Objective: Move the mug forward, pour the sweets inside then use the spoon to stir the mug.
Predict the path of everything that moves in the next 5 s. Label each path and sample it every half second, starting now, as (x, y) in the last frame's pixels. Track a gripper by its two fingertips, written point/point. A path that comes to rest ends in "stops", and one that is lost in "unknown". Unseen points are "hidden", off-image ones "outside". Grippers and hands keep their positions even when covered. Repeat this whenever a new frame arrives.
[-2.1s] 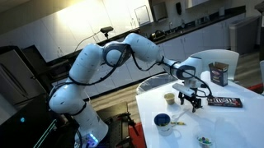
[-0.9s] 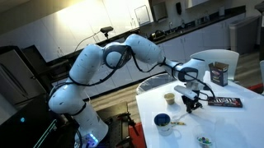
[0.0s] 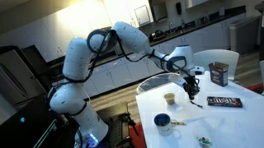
clear plastic spoon: (184, 105) (174, 103) (166, 103) (164, 104) (161, 104) (161, 106) (162, 106) (164, 109) (166, 111) (166, 113) (165, 116)
gripper: (193, 99)/(192, 99) (185, 97)/(184, 96) (174, 98)/(174, 97) (174, 98)/(175, 98) (163, 98)/(165, 98) (162, 102)/(163, 101) (164, 100)/(166, 100) (171, 106)/(172, 106) (171, 106)/(172, 105) (165, 106)/(166, 106) (165, 107)/(166, 107)

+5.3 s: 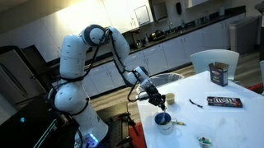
clear plastic spoon: (164, 117) (162, 119) (162, 119) (166, 117) (166, 117) (162, 117) (161, 117) (165, 116) (166, 116) (164, 117) (168, 112)
gripper: (164, 110)/(165, 109) (163, 113)/(164, 113) (161, 117)/(162, 116) (167, 109)/(168, 109) (166, 110)/(167, 109) (161, 111)/(162, 111) (160, 113)/(162, 113) (163, 112)/(164, 112) (166, 109)/(167, 109) (163, 113)/(164, 113) (166, 107)/(167, 107)

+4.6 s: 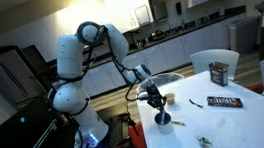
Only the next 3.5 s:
clear plastic spoon: (163, 118) (169, 111) (174, 106) (186, 111) (189, 117) stops
gripper: (163, 113)/(164, 113) (167, 103)/(168, 103) (173, 102)/(174, 101) (186, 106)/(187, 105) (188, 110)/(189, 109) (193, 111)/(195, 110) (193, 112)/(199, 106) (189, 107)/(195, 100)

